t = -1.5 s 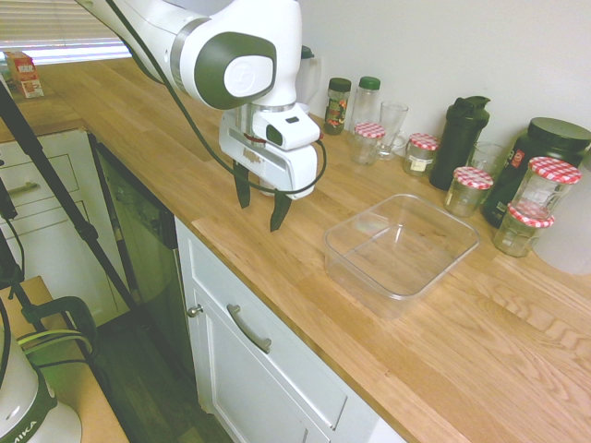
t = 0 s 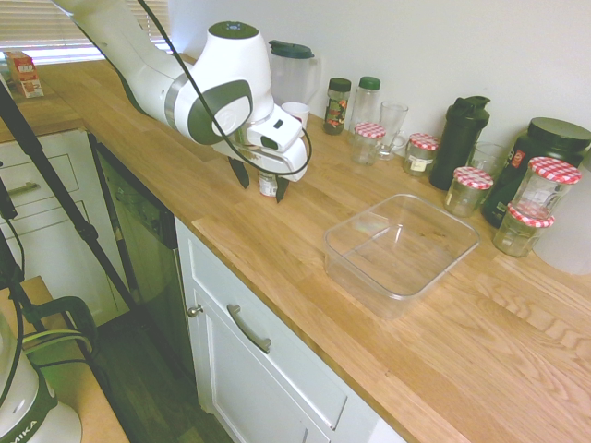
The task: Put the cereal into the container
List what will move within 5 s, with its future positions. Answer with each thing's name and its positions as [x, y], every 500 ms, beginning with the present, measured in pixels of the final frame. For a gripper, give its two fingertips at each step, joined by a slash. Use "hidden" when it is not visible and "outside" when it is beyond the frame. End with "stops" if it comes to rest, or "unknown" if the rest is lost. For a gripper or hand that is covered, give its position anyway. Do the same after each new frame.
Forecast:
small white and red cereal cup: [269, 179] [272, 176] [274, 172] [276, 169] [276, 167] [281, 163] [312, 165] [343, 166] [375, 183] [391, 226] [383, 252]
robot gripper: [246, 188]/[278, 203] [251, 178]/[283, 193] [255, 171]/[287, 185] [259, 169]/[291, 181] [263, 169]/[287, 177] [267, 164]/[291, 173] [297, 164]/[323, 176] [327, 164]/[356, 180] [358, 178]/[388, 197] [374, 219]/[404, 242] [367, 244]/[395, 268]

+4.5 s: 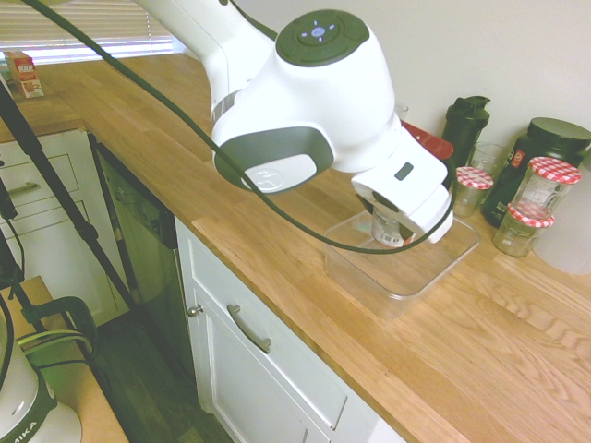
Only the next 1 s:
small white and red cereal cup: [392, 224] [384, 250] [375, 257]
robot gripper: [374, 217]/[404, 240] [367, 242]/[396, 266] [359, 248]/[388, 273]

